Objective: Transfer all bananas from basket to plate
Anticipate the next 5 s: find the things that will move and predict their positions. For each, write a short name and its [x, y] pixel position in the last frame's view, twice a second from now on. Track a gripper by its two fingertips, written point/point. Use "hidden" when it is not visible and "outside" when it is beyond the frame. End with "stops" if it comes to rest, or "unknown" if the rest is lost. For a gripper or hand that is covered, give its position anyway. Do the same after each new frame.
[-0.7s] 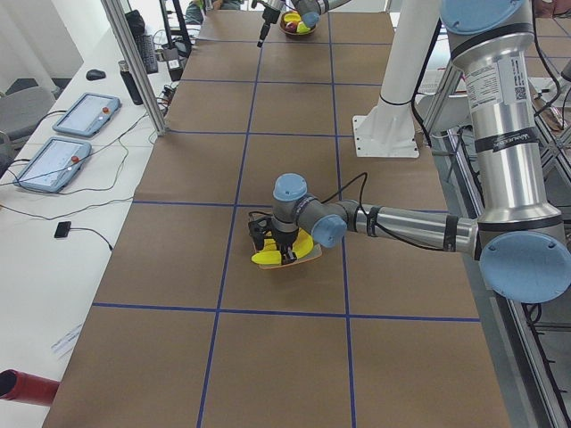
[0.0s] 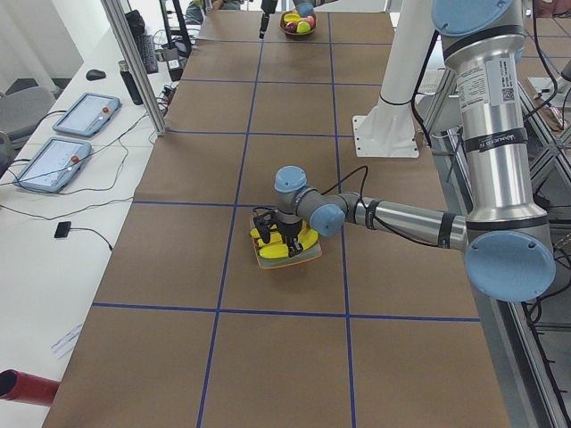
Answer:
robot's left gripper: [291, 256]/[286, 247] [293, 255]/[288, 246] [294, 257]/[289, 248] [294, 258]/[289, 249] [295, 259]/[285, 242] [289, 249]/[282, 227] [270, 258]/[273, 233] [247, 288]/[258, 262] [241, 301]/[252, 274] [233, 288]/[241, 259] [236, 278]/[242, 249]
robot's right gripper: [262, 37]/[262, 32] [262, 38]/[262, 32] [262, 38]/[262, 32] [262, 38]/[262, 32] [262, 37]/[262, 31] [261, 30]/[263, 24] [264, 22]/[265, 15] [273, 20]/[273, 12] stops

